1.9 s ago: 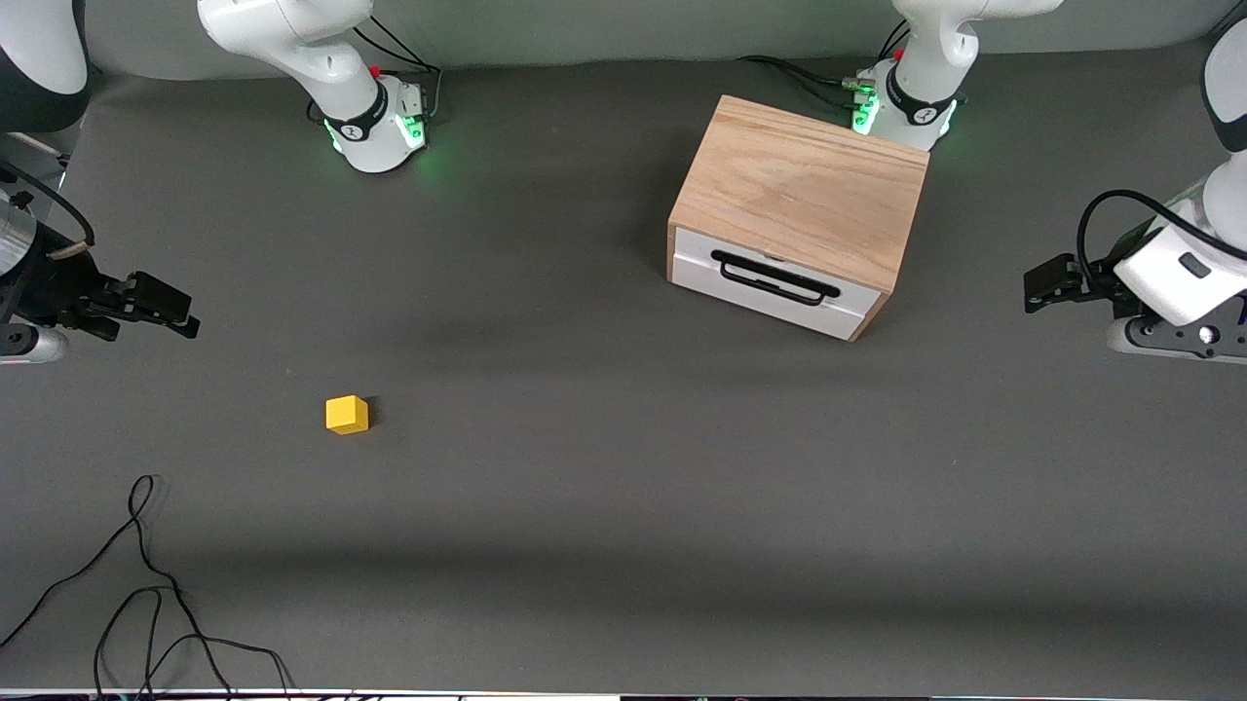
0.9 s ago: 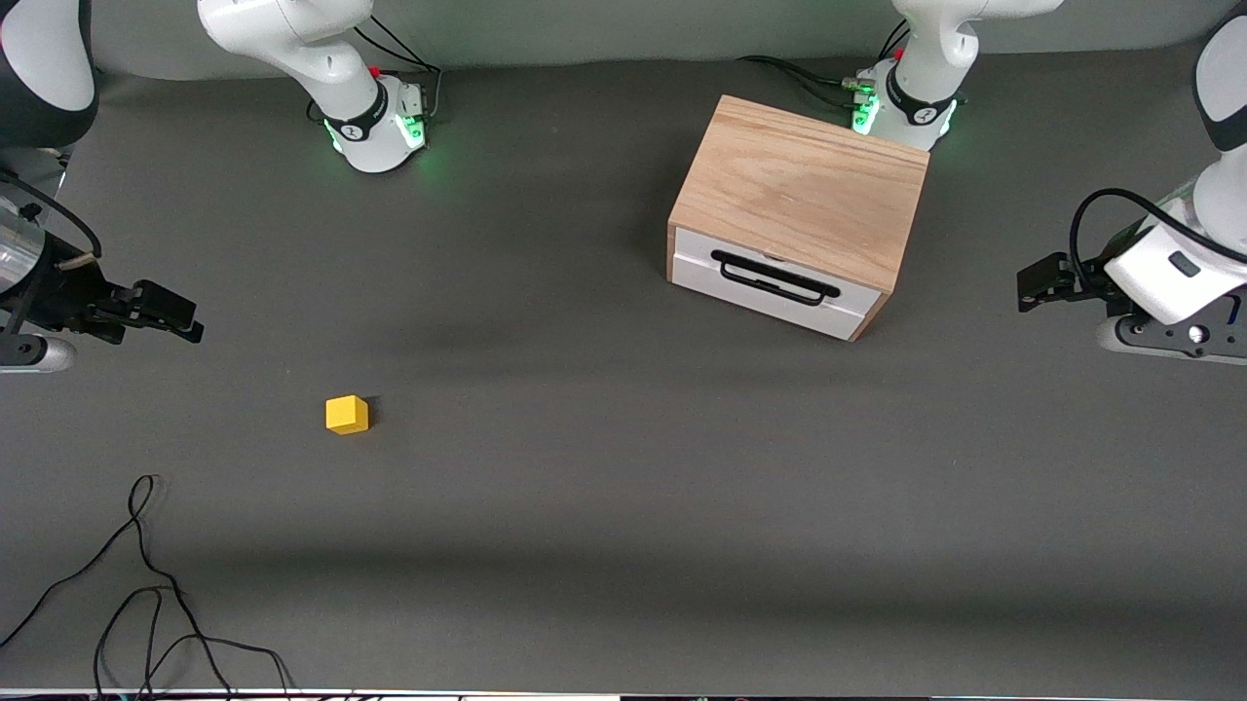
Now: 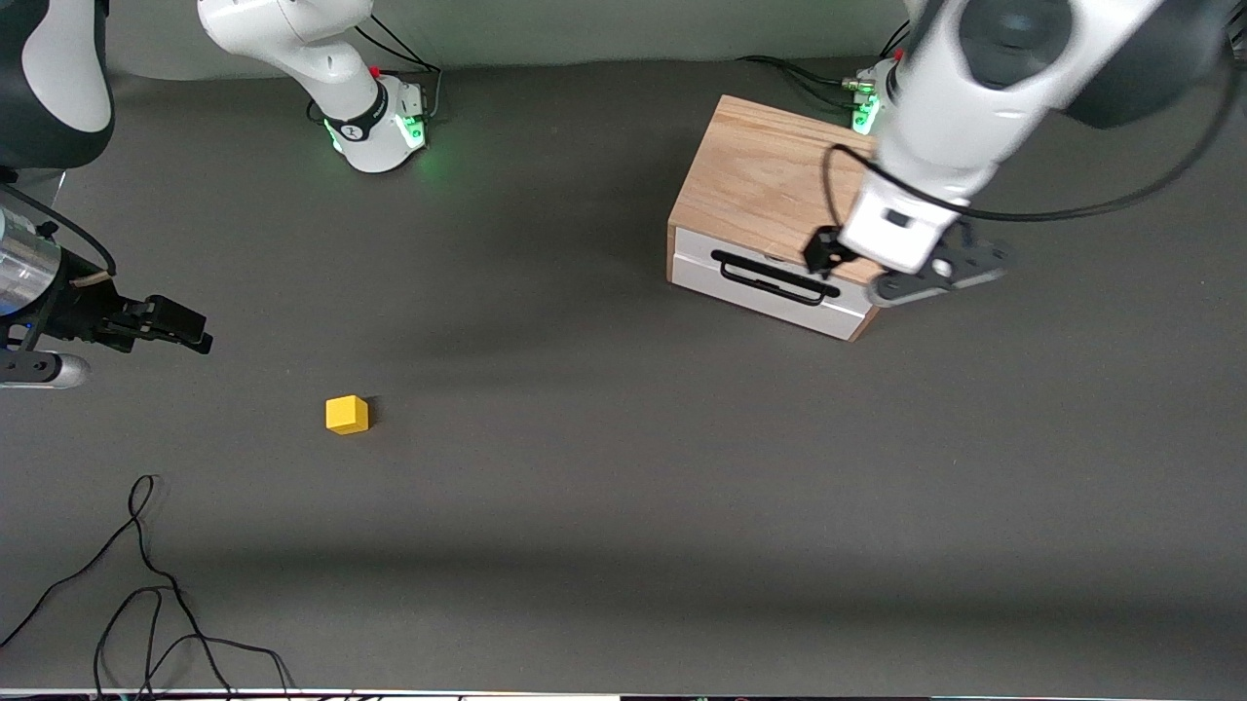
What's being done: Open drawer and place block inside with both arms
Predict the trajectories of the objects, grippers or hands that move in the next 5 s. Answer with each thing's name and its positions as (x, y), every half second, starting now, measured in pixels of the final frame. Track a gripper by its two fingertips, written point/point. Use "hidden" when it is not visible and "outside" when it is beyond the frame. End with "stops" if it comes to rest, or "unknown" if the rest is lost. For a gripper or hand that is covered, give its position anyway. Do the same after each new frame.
robot's left gripper: (829, 274)/(902, 254) (762, 287)/(814, 242) (759, 291)/(793, 235) (761, 269)/(792, 211) (745, 292)/(774, 238) (742, 306)/(770, 255) (740, 314)/(766, 264) (743, 321)/(769, 271) (745, 327)/(769, 277) stops
robot's right gripper: (134, 344)/(205, 346) (150, 349)/(223, 348) (147, 352)/(220, 351) (150, 352)/(223, 350) stops

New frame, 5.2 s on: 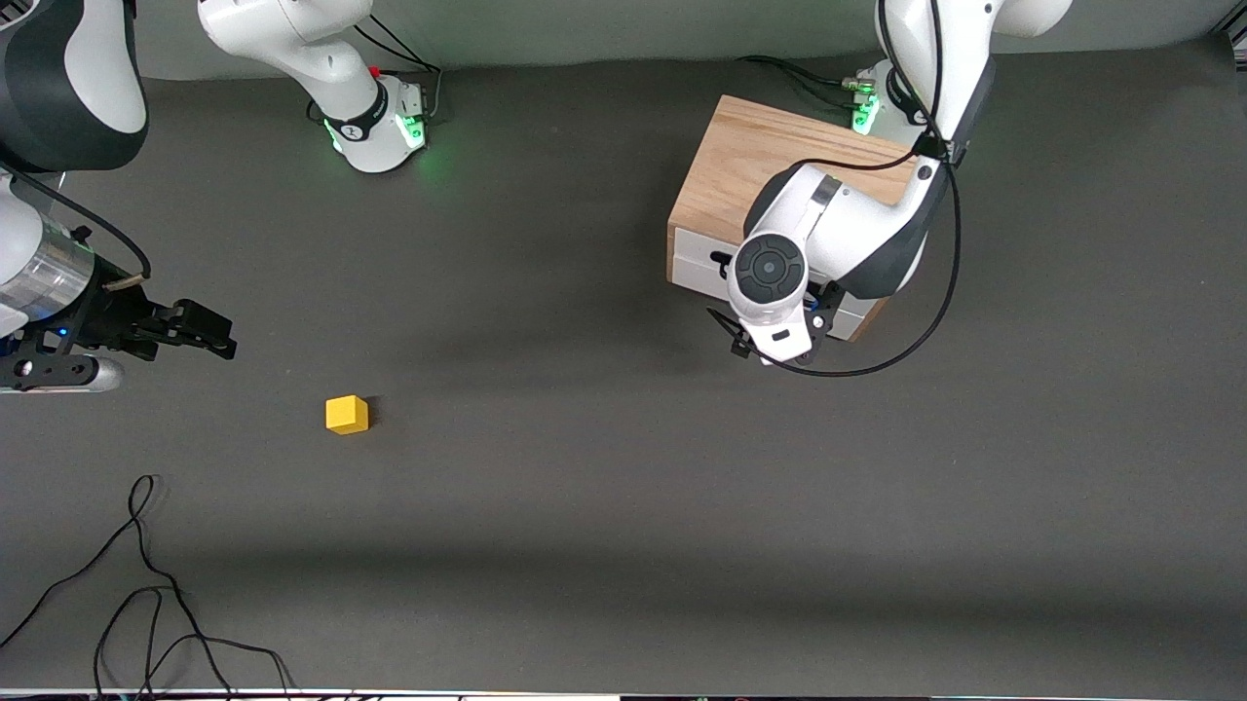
white-fronted wooden drawer with black handle: (781, 257) (779, 260) (777, 263) (772, 274) (768, 286) (763, 293) (759, 300) (754, 311) stops
robot's left gripper: (747, 337)/(770, 287) (745, 342)/(768, 292) (740, 350)/(763, 301) (736, 365)/(758, 315) (728, 383)/(750, 333) (722, 394)/(744, 343) (718, 402)/(741, 351) (708, 418)/(731, 367) (698, 437)/(721, 385) (739, 466)/(766, 409) (873, 417)/(921, 365)
robot's right gripper: (158, 353)/(230, 352) (158, 354)/(230, 352) (157, 360)/(229, 359) (150, 367)/(220, 370) (146, 386)/(207, 394) (144, 388)/(201, 397) (138, 388)/(198, 396) (153, 382)/(214, 388) (133, 379)/(194, 385) (143, 365)/(210, 367) (143, 363)/(210, 365)

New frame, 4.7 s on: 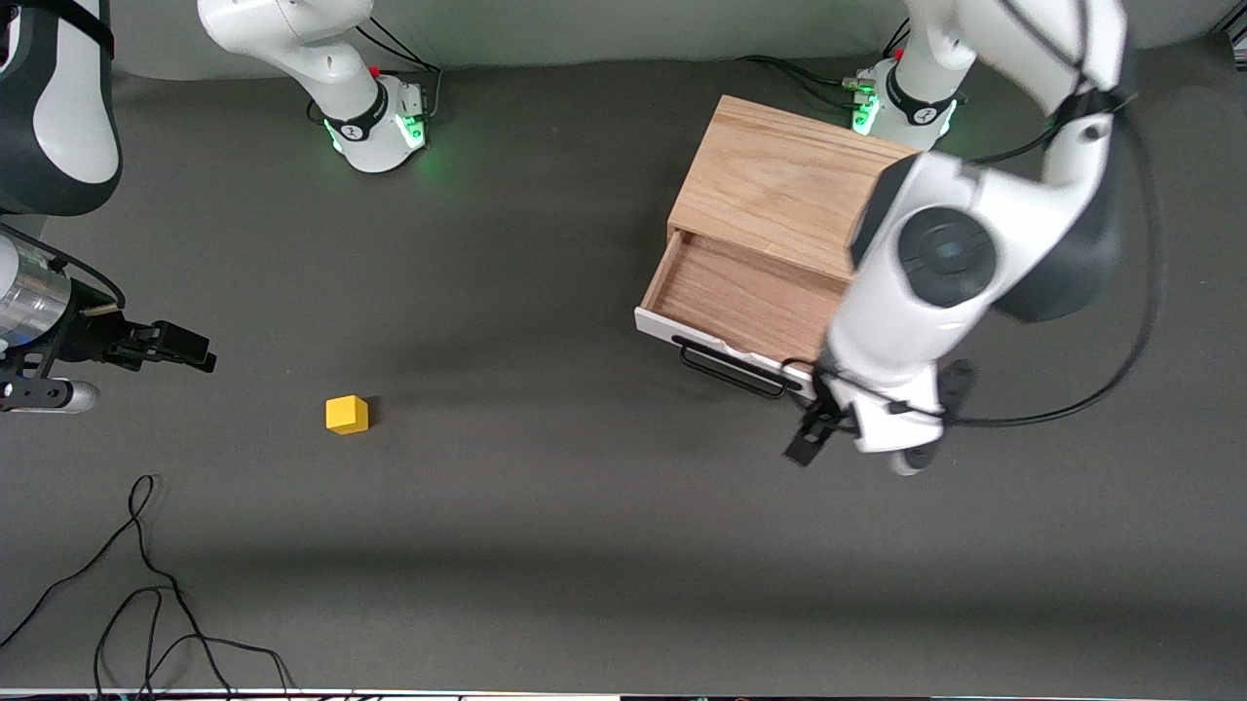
robot's left gripper: (800, 449)/(836, 391) (945, 393)/(1003, 348) (1031, 329)/(1104, 305) (1032, 287)/(1110, 280) (1028, 290)/(1109, 292) stops
robot's right gripper: (143, 363)/(210, 365) (143, 363)/(212, 364) (142, 362)/(211, 363) (138, 361)/(208, 362) (152, 368)/(221, 368) (200, 390)/(265, 388) (232, 404)/(293, 400) (272, 405)/(326, 397) (299, 411)/(350, 403) (309, 412)/(359, 404) (321, 415)/(368, 408)

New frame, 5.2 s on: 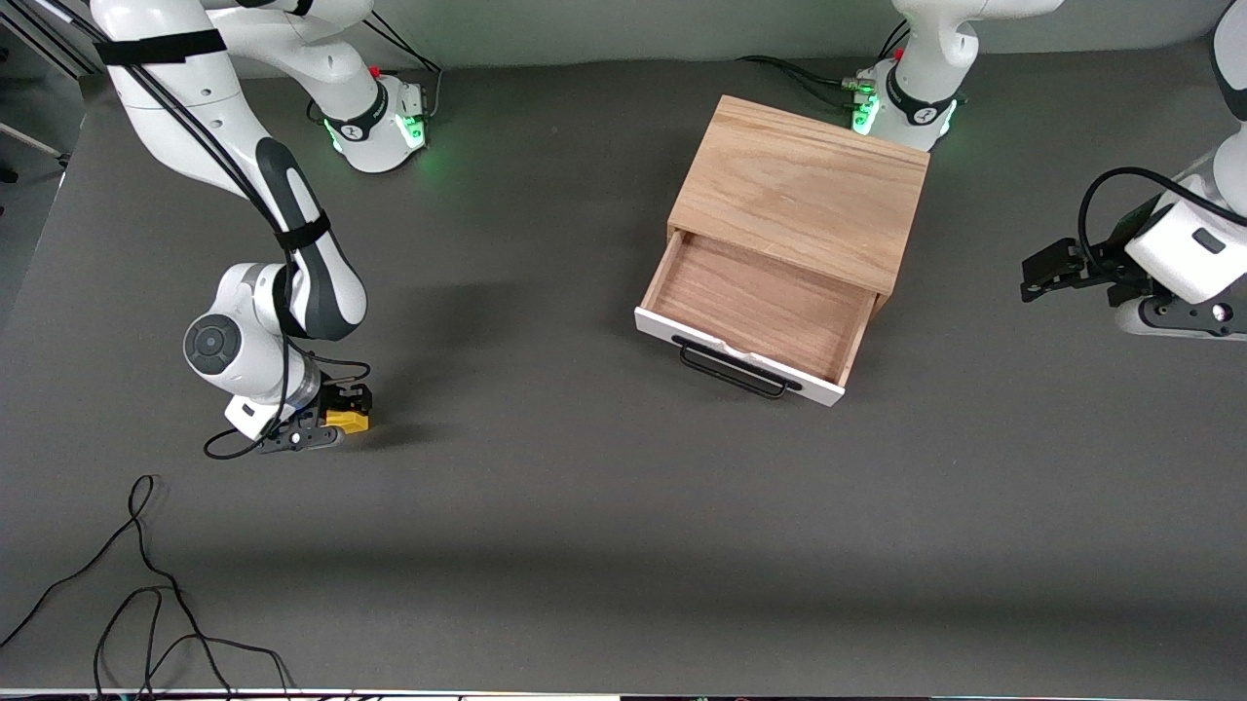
yellow block: (347, 415) (343, 416) (324, 410) (359, 374) (540, 325) (657, 320) (697, 312) (733, 307) (751, 320) stops
robot's right gripper: (329, 415)/(363, 410) (331, 417)/(360, 413) (309, 411)/(341, 407) (333, 371)/(371, 371) (527, 315)/(569, 319) (640, 307)/(679, 313) (683, 301)/(720, 307) (723, 300)/(757, 307) (738, 313)/(770, 321) stops

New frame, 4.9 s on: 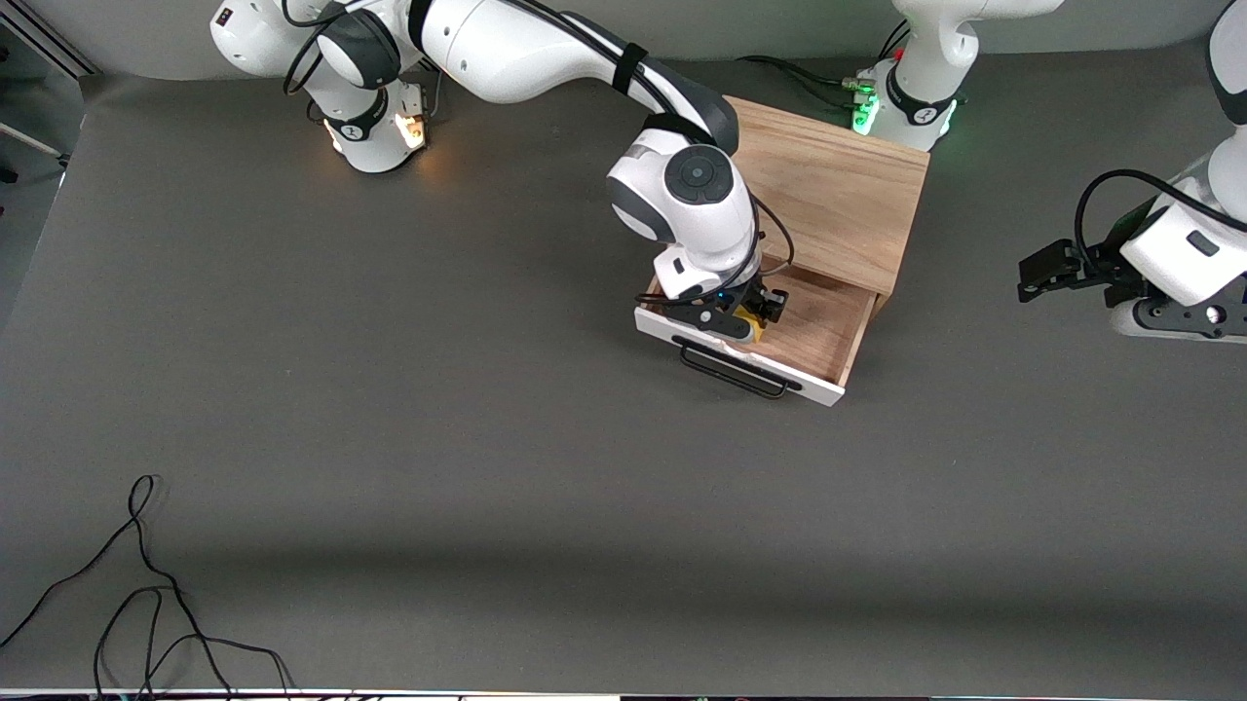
robot's right gripper: (730, 313)/(761, 322) (728, 298)/(778, 312) (704, 298)/(763, 311) (579, 309)/(649, 319) (367, 363)/(441, 366) (206, 378)/(281, 376) (181, 369)/(255, 368) (155, 372)/(224, 371) (142, 338)/(207, 336) (143, 310)/(213, 307) (158, 286)/(227, 280)

